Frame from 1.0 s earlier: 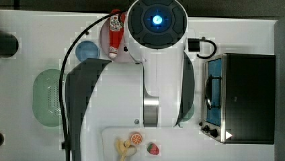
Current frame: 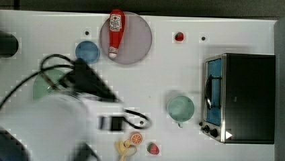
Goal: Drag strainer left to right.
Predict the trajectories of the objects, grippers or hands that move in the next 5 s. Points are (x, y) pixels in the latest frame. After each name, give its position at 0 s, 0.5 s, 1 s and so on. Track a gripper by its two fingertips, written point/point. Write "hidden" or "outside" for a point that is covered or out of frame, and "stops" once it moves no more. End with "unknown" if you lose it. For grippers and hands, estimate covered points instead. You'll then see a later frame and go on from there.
green oval strainer: (53, 98) (53, 98) (53, 98) (54, 98) (59, 98) (61, 97) (63, 97) (84, 95) (104, 94) (121, 93) (132, 93)
gripper: (108, 107)/(86, 81) (66, 116)/(54, 95) (52, 113)/(46, 91) (62, 106)/(60, 86) (76, 106)/(76, 88) (75, 107)/(75, 90) (78, 107)/(78, 89) (96, 103)/(98, 86) (120, 101)/(122, 83) (132, 101)/(133, 84) (143, 100)/(144, 82)

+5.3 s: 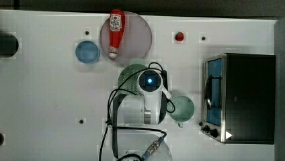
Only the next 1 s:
gripper: (150, 100)/(149, 82) (139, 92)/(130, 74) (142, 68)/(123, 50)

